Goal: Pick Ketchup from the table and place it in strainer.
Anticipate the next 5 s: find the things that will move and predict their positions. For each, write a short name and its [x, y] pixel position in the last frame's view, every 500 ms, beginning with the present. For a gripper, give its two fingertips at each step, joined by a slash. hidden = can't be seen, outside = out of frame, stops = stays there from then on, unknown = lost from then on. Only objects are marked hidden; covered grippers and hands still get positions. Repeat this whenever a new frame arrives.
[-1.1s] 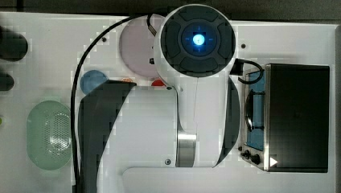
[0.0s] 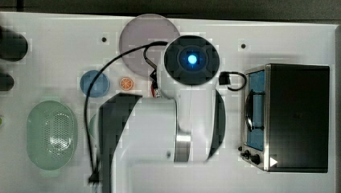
red ketchup bottle: [159, 94] hidden hidden hidden [161, 93] [162, 92] [160, 91] hidden [126, 95] [75, 114] [50, 126]
gripper: [189, 106]/[163, 86] [182, 102]/[156, 95] [177, 89]/[152, 90] [175, 109]/[153, 112] [177, 108]/[156, 110] [174, 108]/[156, 110] [172, 108]/[156, 111] [165, 100]/[146, 104] [136, 107]/[114, 109] [75, 128]/[53, 129] [45, 139]/[22, 138]

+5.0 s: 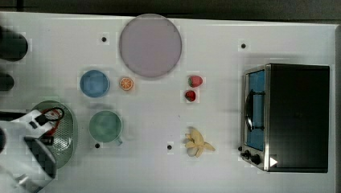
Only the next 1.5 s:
gripper: [46, 139]/[23, 137] [65, 135]/[39, 131] [84, 127]/[59, 118] [133, 110]/[106, 86]

